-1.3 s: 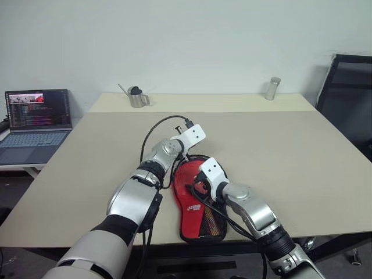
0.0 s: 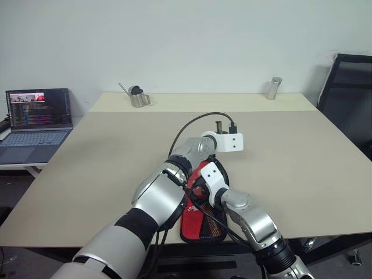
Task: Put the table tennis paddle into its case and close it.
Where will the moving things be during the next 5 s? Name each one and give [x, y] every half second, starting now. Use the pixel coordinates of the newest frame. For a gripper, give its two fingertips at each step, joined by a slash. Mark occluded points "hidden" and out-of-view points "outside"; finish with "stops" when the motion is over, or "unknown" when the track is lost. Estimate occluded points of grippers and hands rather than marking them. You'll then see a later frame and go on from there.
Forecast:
white plush zipper charm: hidden hidden [230, 149] [230, 149] [230, 149] [230, 149] [230, 149] hidden hidden [241, 162] [256, 184]
left gripper: [228, 143]/[228, 148] [240, 140]/[240, 155] [226, 125]/[229, 147] [203, 120]/[213, 144] [199, 142]/[210, 164] [196, 159]/[207, 181] [199, 163]/[205, 183] [199, 165]/[204, 185] [201, 166]/[205, 186] [204, 165]/[209, 185] [207, 165]/[212, 185]
right gripper: [196, 179]/[185, 189] [195, 180]/[184, 190] [192, 179]/[182, 190] [200, 172]/[189, 184] [224, 158]/[213, 175] [241, 142]/[231, 163] [234, 135]/[228, 156] [225, 139]/[223, 157] [223, 149]/[222, 156] [235, 157]/[234, 164] [255, 181]/[253, 188]

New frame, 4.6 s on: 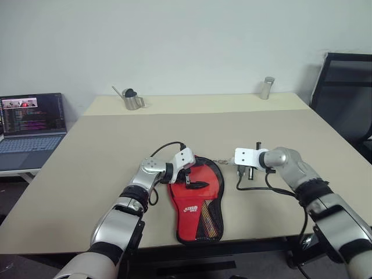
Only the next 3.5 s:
red and black paddle case: [197, 198] [202, 198] [208, 199] [212, 201] [215, 203] [214, 205] [205, 204] [203, 202]
white plush zipper charm: [241, 162] [260, 190] [268, 221] [273, 245] [276, 272] [260, 266] [216, 268] [217, 264]
left gripper: [204, 164]/[209, 184] [208, 165]/[213, 185] [214, 167]/[220, 187] [218, 166]/[225, 186] [220, 165]/[229, 186] [220, 165]/[228, 185] [206, 163]/[218, 183] [178, 169]/[188, 188]
right gripper: [237, 158]/[236, 165] [260, 187]/[257, 194] [269, 217]/[266, 226] [275, 242]/[271, 248] [279, 270]/[276, 273] [264, 255]/[262, 273] [244, 189]/[235, 221] [239, 156]/[227, 173]

